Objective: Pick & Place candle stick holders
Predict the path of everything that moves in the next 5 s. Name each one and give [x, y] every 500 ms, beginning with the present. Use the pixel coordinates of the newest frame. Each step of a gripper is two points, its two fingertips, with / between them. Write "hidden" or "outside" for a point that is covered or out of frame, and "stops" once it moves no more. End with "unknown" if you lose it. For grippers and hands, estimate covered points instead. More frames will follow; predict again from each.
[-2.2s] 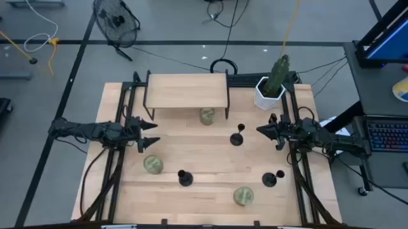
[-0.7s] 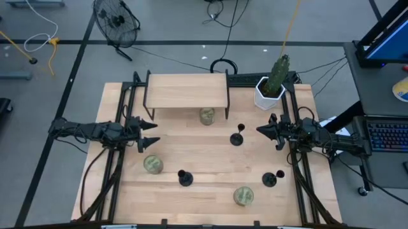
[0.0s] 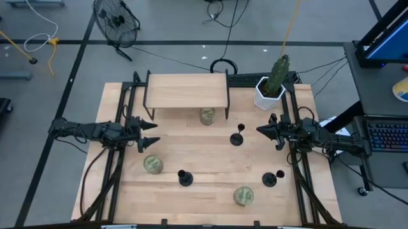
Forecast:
robot's left gripper: [158, 126]/[160, 139] [158, 128]/[154, 141] [145, 132]/[152, 143] [137, 142]/[148, 150] [136, 151]/[148, 160] [140, 154]/[151, 164] [140, 153]/[151, 165] [142, 154]/[154, 166] [143, 155]/[155, 167] [144, 157]/[156, 168] [141, 160]/[154, 170]

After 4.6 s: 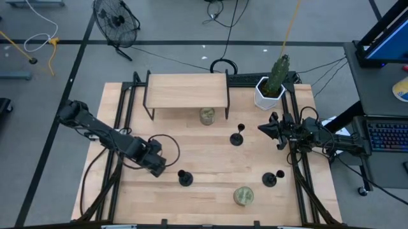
green jar candle: hidden hidden [152, 163] [152, 163] [151, 163] [151, 163] [151, 162] [151, 162] [153, 159] [155, 155] [155, 154]
robot's left gripper: [143, 157]/[155, 168] [139, 162]/[152, 173] [139, 156]/[151, 168] [140, 156]/[152, 168] [140, 155]/[152, 166] [136, 164]/[150, 172] [139, 165]/[152, 173] [142, 159]/[154, 168] [147, 152]/[158, 161] [150, 147]/[161, 158] [151, 146]/[162, 156]

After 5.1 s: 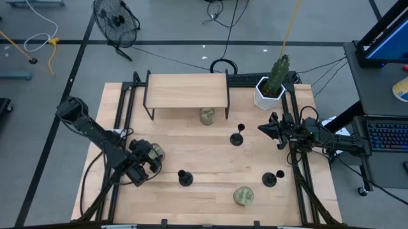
green jar candle: [155, 153] [154, 151] [154, 151] [160, 137] [165, 123] [169, 106] [167, 90] [165, 89] [163, 89] [161, 87] [159, 83]
robot's left gripper: [151, 145]/[162, 155] [152, 141]/[163, 151] [156, 144]/[166, 152] [158, 147]/[169, 155] [169, 133]/[179, 142] [168, 95]/[182, 101] [160, 80]/[175, 83] [160, 80]/[174, 84] [157, 80]/[171, 83] [155, 78]/[169, 81] [153, 74]/[167, 76]

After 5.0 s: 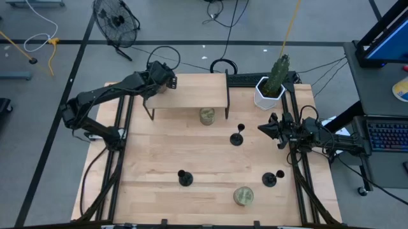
robot's left gripper: [153, 74]/[167, 76] [152, 72]/[166, 73] [152, 72]/[167, 74] [148, 68]/[165, 70] [154, 67]/[168, 69] [175, 98]/[184, 106] [196, 125]/[205, 135] [204, 121]/[214, 130] [212, 126]/[224, 131] [196, 125]/[210, 123] [195, 124]/[208, 120]

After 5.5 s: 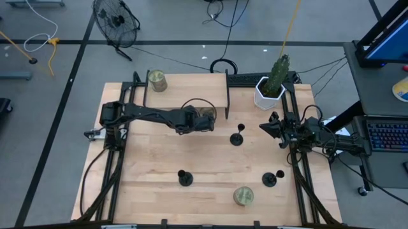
green jar candle: [207, 116] [207, 116] [205, 117] [204, 118] [203, 119] [200, 123] stops
robot's left gripper: [194, 123]/[206, 118] [193, 122]/[205, 116] [191, 121]/[203, 115] [189, 122]/[201, 116] [185, 124]/[198, 119] [178, 128]/[191, 121] [182, 122]/[196, 119] [187, 124]/[202, 125] [189, 127]/[204, 128] [189, 126]/[204, 127] [186, 124]/[200, 124]

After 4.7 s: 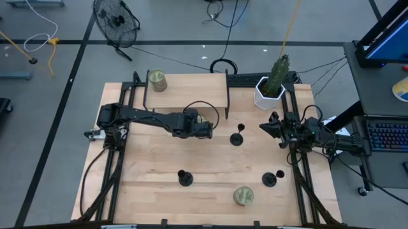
robot's left gripper: [189, 123]/[204, 125] [183, 128]/[197, 126] [182, 126]/[196, 124] [174, 126]/[188, 123] [173, 124]/[188, 121] [173, 123]/[188, 122] [174, 123]/[188, 122] [174, 123]/[189, 122] [175, 123]/[188, 122] [179, 123]/[186, 123] [184, 123]/[185, 124]

